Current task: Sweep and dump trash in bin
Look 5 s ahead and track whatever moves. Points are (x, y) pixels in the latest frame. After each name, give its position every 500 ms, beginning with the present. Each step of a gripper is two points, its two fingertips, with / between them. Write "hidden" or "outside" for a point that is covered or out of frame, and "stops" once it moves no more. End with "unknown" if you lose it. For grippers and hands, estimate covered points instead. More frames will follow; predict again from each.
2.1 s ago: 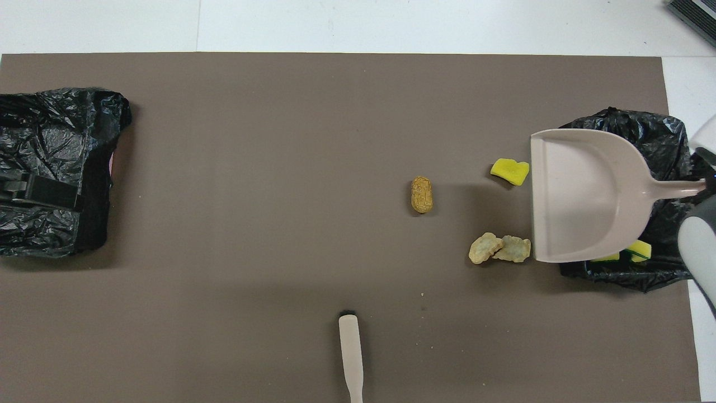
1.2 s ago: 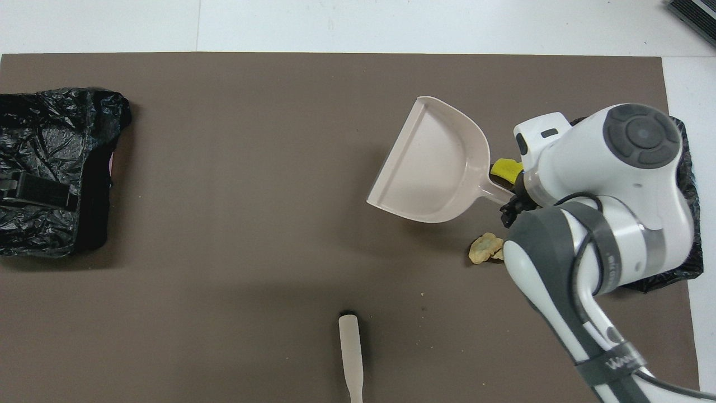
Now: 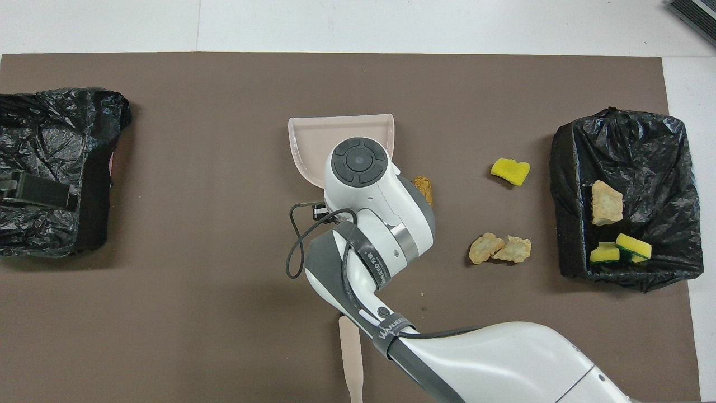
beige dustpan: (342, 161) (348, 185) stops
beige hand brush: (354, 375) (354, 375) (354, 375) (354, 375) hidden hidden (354, 375) (354, 375) (354, 375) (359, 378) (390, 367)
robot's right gripper: (355, 218)/(341, 218) (359, 241)/(344, 241) (378, 261)/(335, 263) (394, 284)/(347, 287) (376, 331)/(329, 337) (384, 382)/(340, 389) outside outside outside outside outside

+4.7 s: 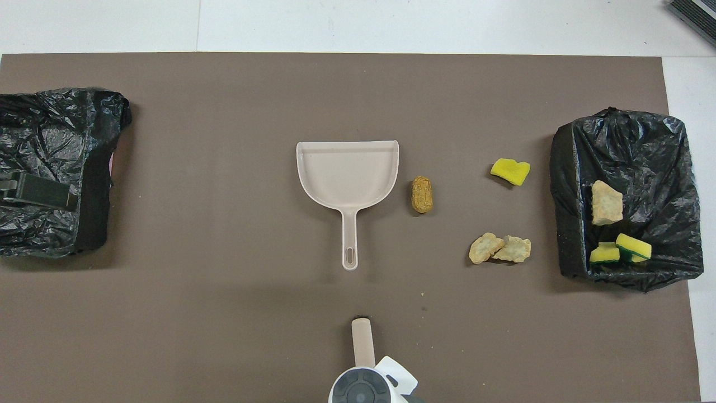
beige dustpan: (348, 187) (348, 187) (348, 187) (348, 187) (348, 187) (348, 187) (348, 187) (348, 187) (348, 187) (340, 184) (328, 185)
beige hand brush: (366, 381) (414, 354) (463, 309) (506, 280) (525, 277) (515, 256) (505, 235) (539, 205) (516, 215) (495, 226) (511, 238)
yellow sponge piece: (510, 171) (510, 171) (510, 171) (510, 171) (510, 171) (510, 171) (510, 171) (509, 171) (484, 181) (451, 200) (452, 201)
pale bread chunk: (484, 247) (484, 247) (484, 247) (484, 247) (479, 248) (461, 249) (443, 249) stops
pale bread chunk: (512, 249) (512, 249) hidden hidden (507, 247) (487, 242) (468, 237) stops
robot's left gripper: (72, 204)/(6, 203) (72, 204)/(6, 203) (74, 209)/(9, 207) (132, 222)/(66, 218) (238, 214)/(180, 208) (321, 219)/(274, 217) (353, 229)/(311, 228) (369, 230)/(328, 229) (361, 230)/(337, 229) (343, 228)/(329, 227) (311, 230)/(298, 223)
robot's right gripper: outside (432, 402)/outside (482, 339)/(468, 338) (538, 314)/(524, 312) (529, 310)/(517, 309) (498, 291)/(485, 292) (542, 251)/(529, 254) (565, 221)/(553, 225) (531, 237)/(520, 241) (514, 250)/(503, 255) (537, 262)/(526, 266)

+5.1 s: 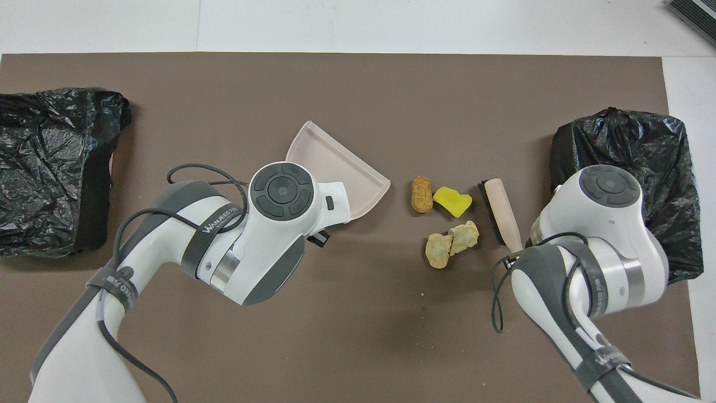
beige dustpan: (326, 185) (327, 202) (327, 211) (328, 227) (329, 238) (326, 243) (320, 242) (316, 240) (312, 240) (308, 237) (304, 232)
beige hand brush: (515, 241) (497, 251) (465, 256) (440, 257) (409, 255) (393, 262) (429, 260) (427, 275) (397, 284) (374, 267) (416, 234)
orange-brown nugget: (422, 195) (421, 195) (413, 195) (409, 193) (386, 186) (371, 185) stops
yellow sponge piece: (452, 201) (450, 202) (432, 210) (417, 213) (378, 214) (337, 231) (321, 232) (317, 230) (309, 229) (296, 226) (290, 220)
pale bread chunk: (439, 250) (436, 251) (418, 259) (405, 264) (394, 271) (387, 275) (388, 267) (386, 263) (366, 263) (334, 262) (330, 255)
pale bread chunk: (463, 236) (461, 237) (440, 242) (420, 244) (387, 248) (366, 261) (365, 248) (366, 242) (351, 237) (322, 228) (316, 223)
robot's left gripper: (305, 229)/(293, 221) (287, 231)/(280, 219) (284, 239)/(278, 226) (281, 250)/(276, 237) (280, 265)/(277, 252) (278, 266)/(274, 252) (267, 264)/(263, 251) (266, 264)/(262, 251) (262, 263)/(258, 250) (260, 263)/(255, 250) (250, 257)/(245, 244)
robot's right gripper: (534, 266)/(522, 269) (512, 279)/(500, 281) (475, 286)/(463, 286) (447, 285)/(436, 284) (405, 291)/(393, 293) (401, 298)/(389, 301) (452, 290)/(440, 293) (459, 303)/(448, 305) (400, 323)/(389, 326) (367, 310)/(355, 311) (434, 266)/(423, 269)

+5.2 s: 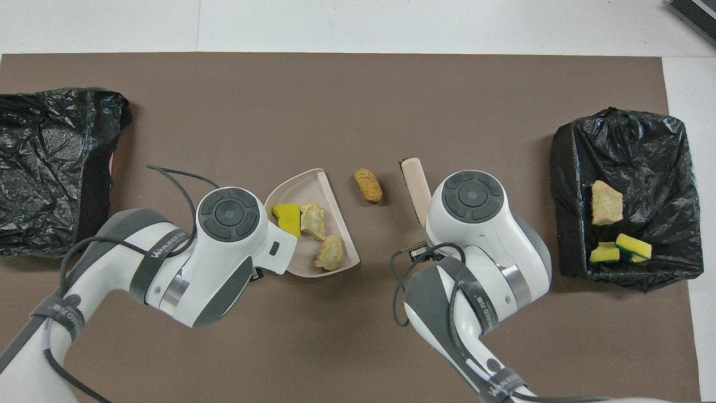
beige dustpan: (302, 229) (302, 229) (302, 229) (301, 230) (291, 227) (275, 218) (119, 196) (33, 188) (2, 190) hidden hidden
beige hand brush: (432, 222) (394, 209) (363, 228) (354, 254) (388, 257) (404, 259) (341, 320) (332, 330) stops
orange-brown nugget: (368, 185) (362, 188) (333, 206) (308, 224) (303, 221) (288, 213) (139, 193) (51, 187) hidden hidden (67, 174)
yellow sponge piece: (288, 218) (288, 218) (286, 220) (282, 224) (275, 221) (260, 215) (101, 193) (11, 185) hidden hidden hidden
pale bread chunk: (329, 253) (329, 253) (324, 255) (314, 259) (305, 256) (288, 249) (138, 235) (50, 231) hidden hidden (59, 204)
pale bread chunk: (313, 221) (313, 221) (308, 228) (296, 241) (287, 237) (270, 229) (115, 211) (23, 206) hidden hidden (52, 241)
robot's left gripper: (251, 256)/(246, 243) (251, 255)/(246, 242) (251, 256)/(246, 243) (251, 256)/(246, 243) (235, 247)/(232, 234) (174, 231)/(171, 216) (40, 223)/(37, 206) outside outside outside outside
robot's right gripper: (447, 249)/(435, 252) (410, 229)/(400, 234) (376, 252)/(366, 256) (375, 292)/(365, 297) (417, 285)/(405, 290) (412, 311)/(399, 314) (355, 356)/(342, 357) (343, 365)/(331, 366) (356, 368)/(321, 371) (385, 338)/(334, 343) (449, 285)/(395, 300)

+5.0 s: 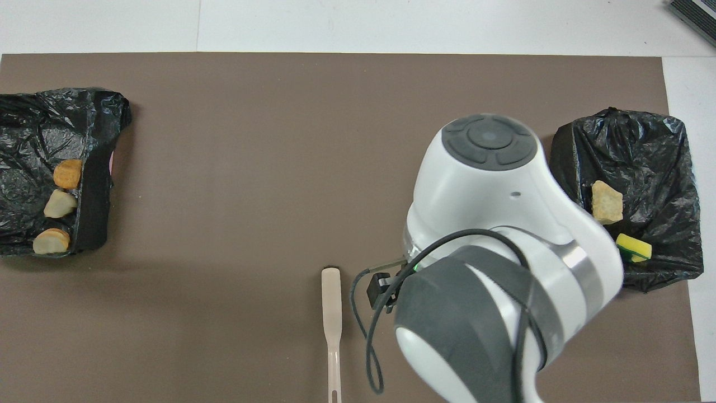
beige dustpan: hidden hidden hidden hidden (2, 170) (89, 151) (190, 128) (250, 122) (282, 132) (298, 134) (307, 131)
robot's left gripper: outside outside outside outside outside outside (158, 175)/(144, 165) (262, 183)/(247, 179) (300, 188)/(286, 188) (312, 181)/(297, 181) (322, 192)/(308, 192)
robot's right gripper: (446, 289)/(392, 303) (500, 223)/(447, 241) (546, 179)/(489, 195) (612, 168)/(549, 175) (683, 162)/(619, 159) (691, 162)/(627, 160) (689, 178)/(627, 176) (685, 183)/(623, 181) (675, 202)/(614, 200) stops

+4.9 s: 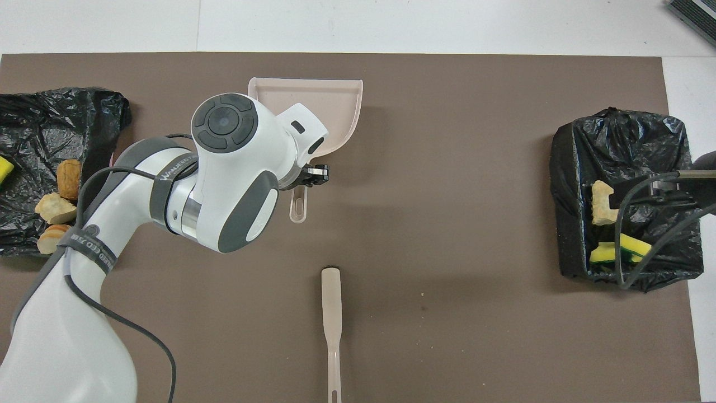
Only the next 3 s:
beige dustpan: (304, 128) (319, 142) (324, 148) stops
robot's left gripper: (319, 190)/(305, 190) (326, 193)/(312, 192) (333, 192)/(309, 192) (327, 187)/(285, 187) (248, 199)/(197, 200) (172, 222)/(113, 218) (92, 199)/(23, 194)

